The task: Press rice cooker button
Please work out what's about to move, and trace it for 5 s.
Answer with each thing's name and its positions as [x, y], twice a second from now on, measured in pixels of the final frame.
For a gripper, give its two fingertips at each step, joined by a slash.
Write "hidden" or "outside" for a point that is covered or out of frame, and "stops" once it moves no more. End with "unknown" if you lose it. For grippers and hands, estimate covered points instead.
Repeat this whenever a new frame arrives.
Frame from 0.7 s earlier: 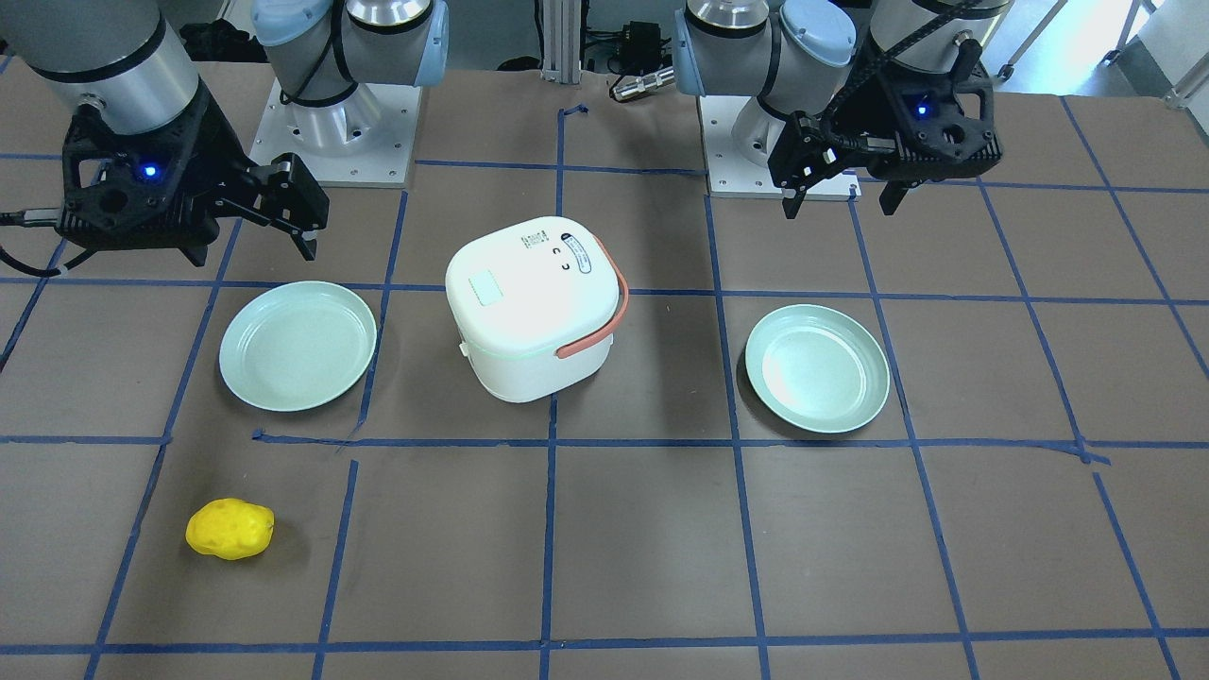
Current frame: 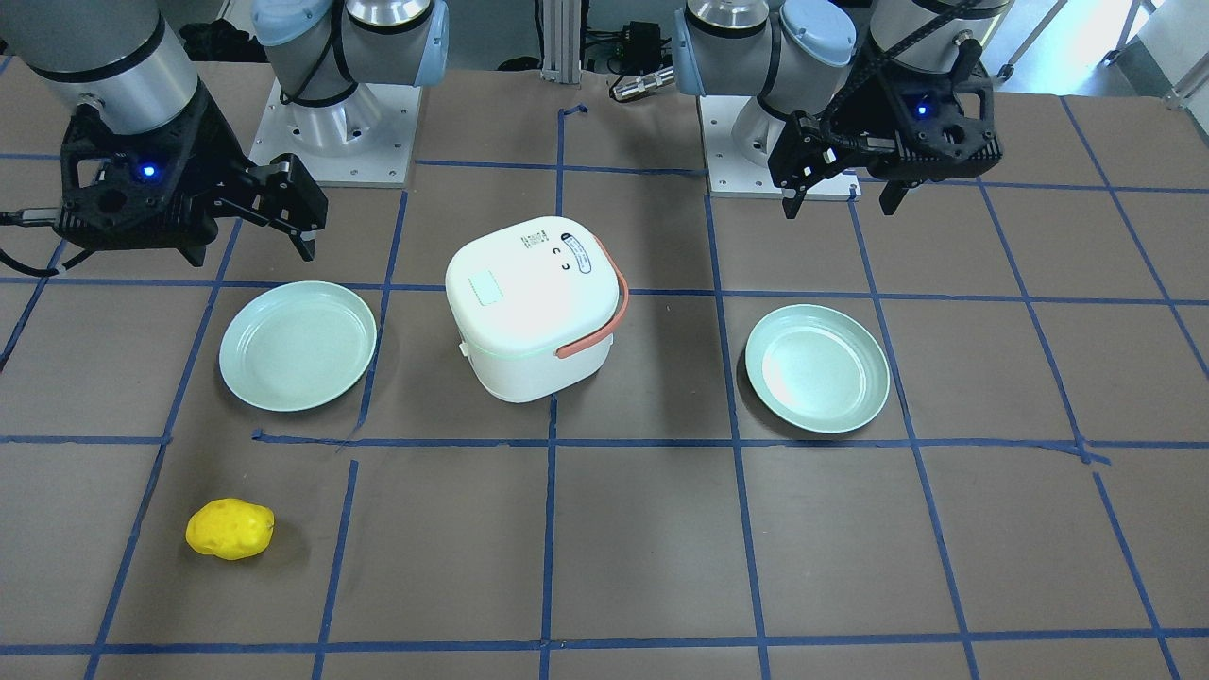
robot's right gripper: [305, 252]/[203, 258] [304, 253]/[203, 258] [306, 253]/[205, 258] [337, 252]/[240, 252] [405, 251]/[346, 253] [425, 256]/[424, 256] [456, 275]/[456, 275] [476, 280]/[476, 280] stops

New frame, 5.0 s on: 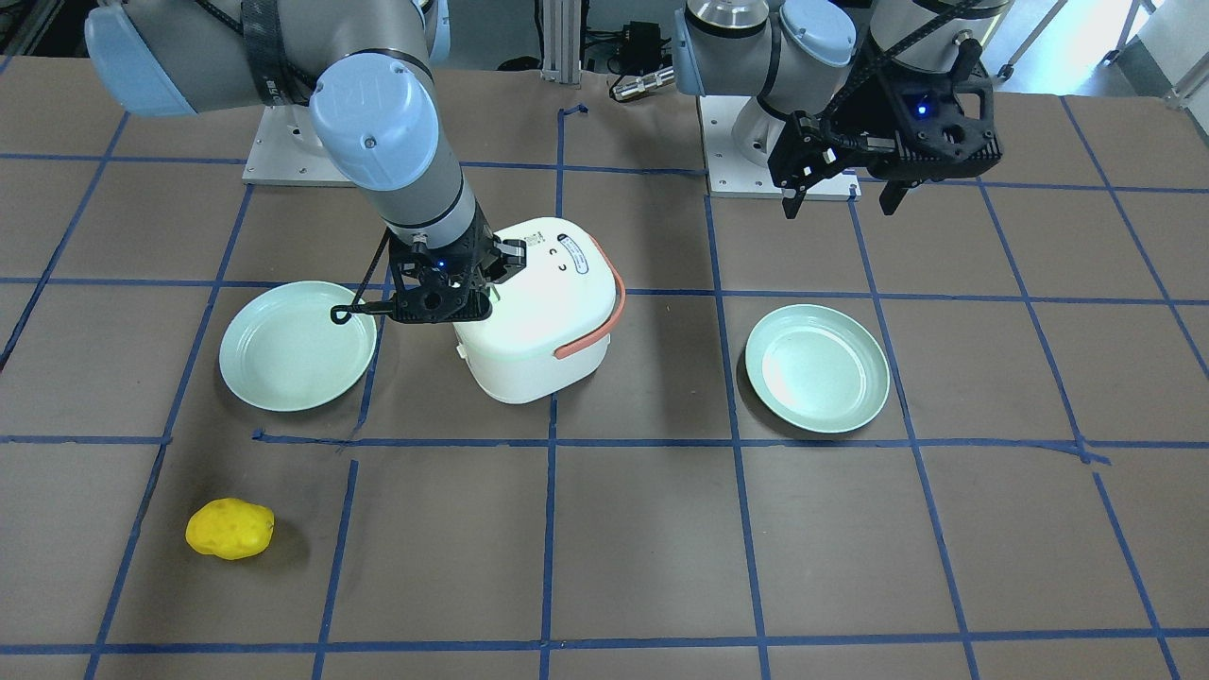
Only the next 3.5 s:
robot's right gripper: [477, 285]/[477, 285] [499, 276]/[453, 273] [495, 246]/[404, 238] [402, 267]/[302, 264] [351, 277]/[249, 274] [327, 275]/[224, 270] stops

